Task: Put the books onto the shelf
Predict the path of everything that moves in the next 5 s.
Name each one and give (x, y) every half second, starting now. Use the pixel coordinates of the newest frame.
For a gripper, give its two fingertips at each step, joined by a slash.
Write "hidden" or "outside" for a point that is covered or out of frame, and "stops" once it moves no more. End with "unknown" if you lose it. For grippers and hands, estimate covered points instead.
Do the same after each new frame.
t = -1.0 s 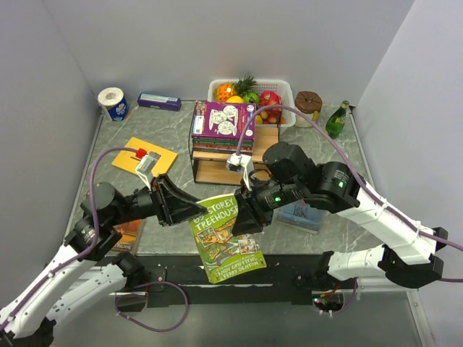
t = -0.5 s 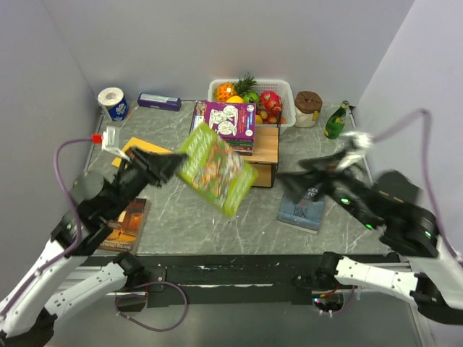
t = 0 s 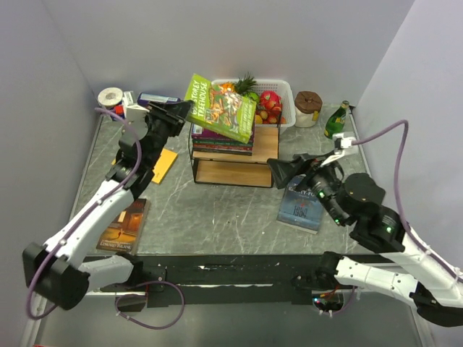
robot's left gripper: (190, 104)/(192, 101) (196, 98)/(197, 95) (197, 107)/(198, 104) (196, 108)/(198, 104) (194, 107)/(198, 100) (190, 110)/(196, 101) (188, 113)/(197, 101) (180, 113)/(192, 100) (179, 115)/(191, 103) (185, 116)/(195, 107) (190, 115)/(196, 110)
robot's right gripper: (269, 158)/(293, 154) (265, 151)/(290, 149) (249, 148)/(273, 147) (245, 130)/(257, 130) (242, 137)/(249, 137) (237, 140)/(237, 140) (233, 146)/(233, 146) (239, 139)/(239, 139) stops

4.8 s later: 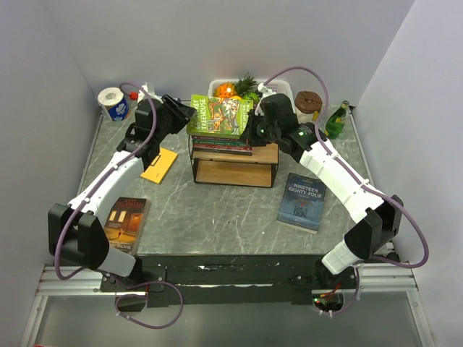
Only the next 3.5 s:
robot's left gripper: (189, 116)/(195, 110) (192, 115)/(197, 110) (193, 115)/(198, 109) (193, 114)/(198, 108) (193, 114)/(199, 108) (180, 108)/(189, 98) (142, 129)/(154, 110) (135, 190)/(152, 173)
robot's right gripper: (242, 138)/(242, 138) (243, 138)/(243, 138) (243, 138)/(243, 138) (243, 138)/(243, 138) (244, 137)/(244, 137) (242, 136)/(242, 136) (265, 155)/(270, 155) (266, 193)/(285, 191)

